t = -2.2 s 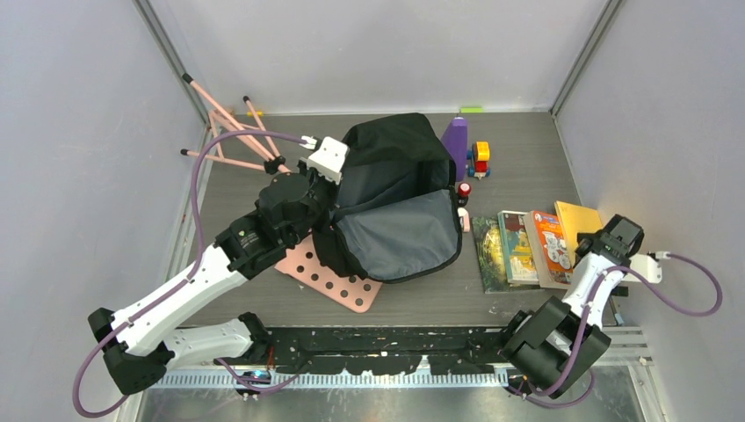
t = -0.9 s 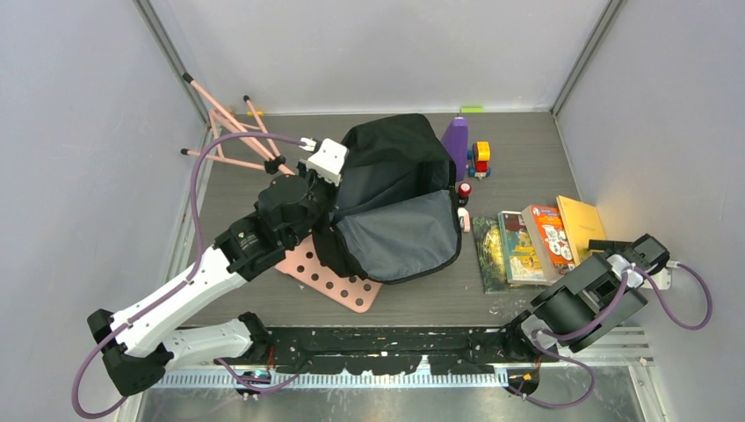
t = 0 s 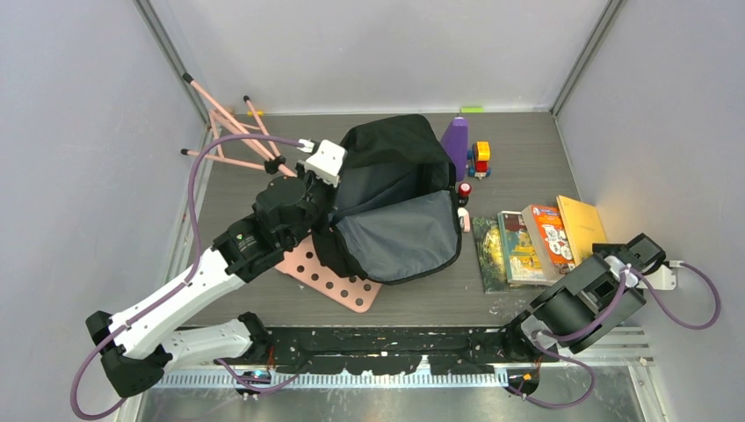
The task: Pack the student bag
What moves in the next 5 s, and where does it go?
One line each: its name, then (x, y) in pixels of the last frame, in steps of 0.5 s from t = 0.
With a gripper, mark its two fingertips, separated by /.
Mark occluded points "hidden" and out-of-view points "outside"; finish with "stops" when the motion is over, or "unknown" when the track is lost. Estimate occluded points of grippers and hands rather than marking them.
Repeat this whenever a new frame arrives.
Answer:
yellow hardcover book: (583, 230) (581, 222) (579, 213) (578, 213) (584, 218) (585, 219) (591, 201) (539, 149) (482, 127) (449, 132) (418, 146)
robot's right gripper: (598, 256)/(598, 284) (598, 254)/(597, 267) (591, 251)/(591, 251) (572, 216)/(581, 235) (547, 198)/(571, 211) (558, 203)/(573, 206) (584, 193)/(588, 194) (556, 138)/(561, 140) (494, 131)/(498, 131) (478, 130)/(480, 126) (441, 140)/(441, 136)

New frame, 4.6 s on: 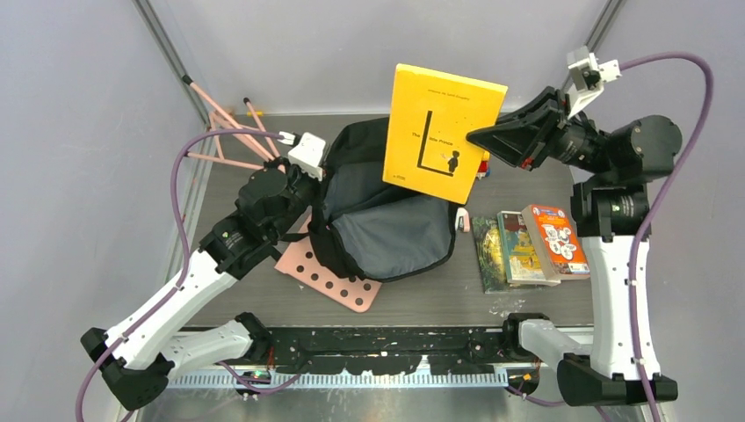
yellow hardcover book: (443, 134) (410, 149) (398, 150) (378, 139) (375, 146) (383, 157) (384, 161) (381, 165) (376, 170) (403, 191) (403, 192)
robot's right gripper: (470, 132)/(471, 128) (436, 142)/(437, 138) (423, 143)/(423, 139) (405, 131)/(404, 127) (393, 131)/(391, 128) (400, 131)/(389, 109) (396, 123)/(395, 120) (387, 130)/(385, 127) (378, 133)/(374, 127) (390, 135)/(376, 115) (419, 111)/(407, 99)

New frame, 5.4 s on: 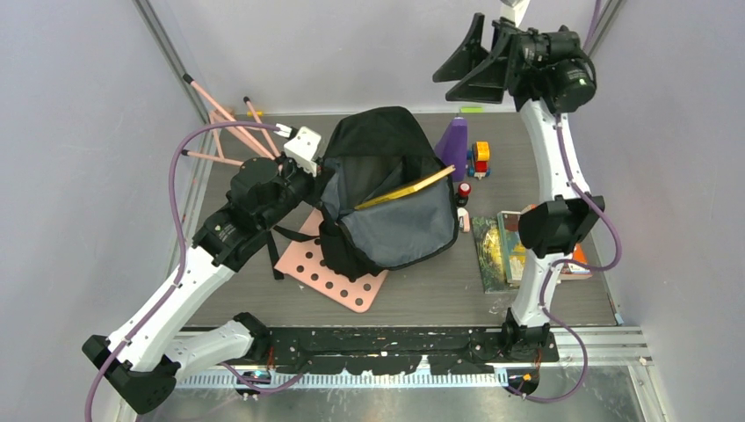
orange paperback book: (555, 241) (555, 241) (555, 241) (555, 241) (557, 242) (567, 242) (568, 242) (568, 242) (567, 242) (568, 240) (570, 237)
robot's right gripper: (445, 96)/(432, 78) (500, 40)/(502, 15) (503, 132)/(537, 145) (533, 198)/(568, 214) (516, 219)/(548, 230) (546, 222)/(547, 222) (560, 206)/(560, 206) (568, 228)/(587, 255) (576, 257)/(572, 291) (571, 263)/(564, 296) (577, 254)/(572, 286)

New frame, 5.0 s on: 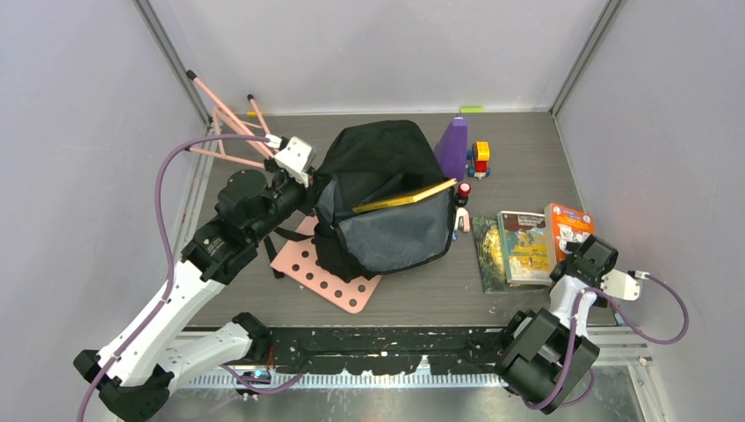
orange paperback book: (570, 238) (567, 228) (562, 220) (518, 196) (480, 242) (463, 268) (468, 273) (465, 267) (464, 216) (429, 180) (391, 162)
robot's right gripper: (577, 253)/(572, 286) (582, 253)/(581, 258) (608, 232)/(610, 239) (566, 169)/(574, 174) (497, 204)/(506, 204) (471, 232)/(479, 230) (473, 244)/(489, 243) (468, 245)/(475, 245) (474, 189)/(485, 188) (439, 167)/(447, 160) (383, 139)/(389, 128)

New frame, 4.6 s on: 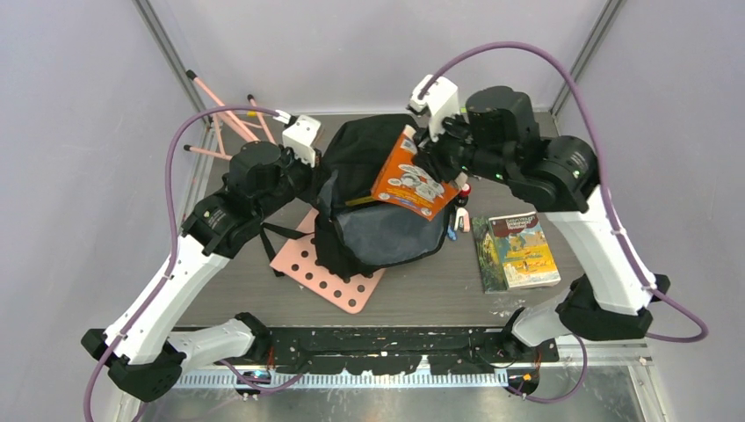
yellow hardcover book: (395, 196) (396, 197) (397, 199) (398, 203) (398, 206) (399, 210) stops
orange paperback book: (419, 174) (383, 158) (368, 183) (366, 197) (367, 198) (371, 209) (371, 214) stops
Brideshead Revisited paperback: (524, 249) (524, 249) (524, 249) (524, 249) (524, 249) (524, 249) (523, 250) (511, 251) (492, 253) (485, 246) (509, 228)
dark green and gold book: (506, 253) (506, 253) (506, 253) (506, 253) (506, 253) (506, 253) (506, 253) (501, 253) (491, 254) stops
robot's right gripper: (414, 158)/(422, 149) (369, 138)/(373, 127) (359, 172)/(362, 163) (357, 175)/(375, 143) (406, 144)/(441, 124) (529, 167)/(563, 185) (526, 223)/(549, 247) (504, 231)/(526, 253) (499, 238)/(519, 260) (510, 241)/(511, 242) (531, 213)/(532, 214)

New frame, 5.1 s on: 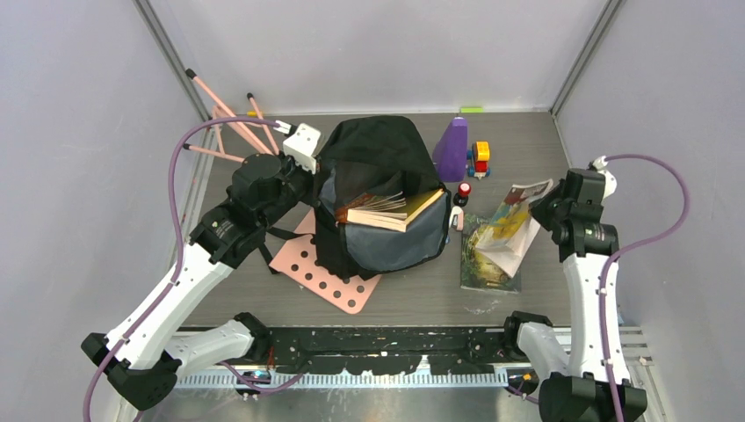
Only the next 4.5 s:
black and grey backpack: (381, 197) (381, 197) (382, 198) (386, 204) (388, 208) stops
orange paperback book: (371, 216) (372, 216) (374, 218) (378, 223) (381, 226) stops
Brideshead Revisited paperback: (512, 226) (510, 175) (485, 112) (426, 89) (406, 62) (392, 71) (379, 88) (371, 105) (377, 111) (397, 136)
robot's left gripper: (327, 169)/(329, 170) (329, 169)/(331, 170) (328, 165)/(350, 178) (326, 129)/(360, 153) (349, 101)/(374, 109) (373, 91)/(382, 95) (374, 107)/(376, 111) (369, 128)/(369, 135) (367, 129)/(367, 136) (350, 117)/(367, 146)
robot's right gripper: (534, 207)/(535, 208) (533, 161)/(534, 162) (508, 96)/(509, 96) (439, 66)/(439, 66) (431, 35)/(432, 35) (416, 43)/(416, 42) (408, 72)/(426, 65) (401, 114)/(413, 97) (388, 129)/(387, 109) (396, 146)/(398, 139)

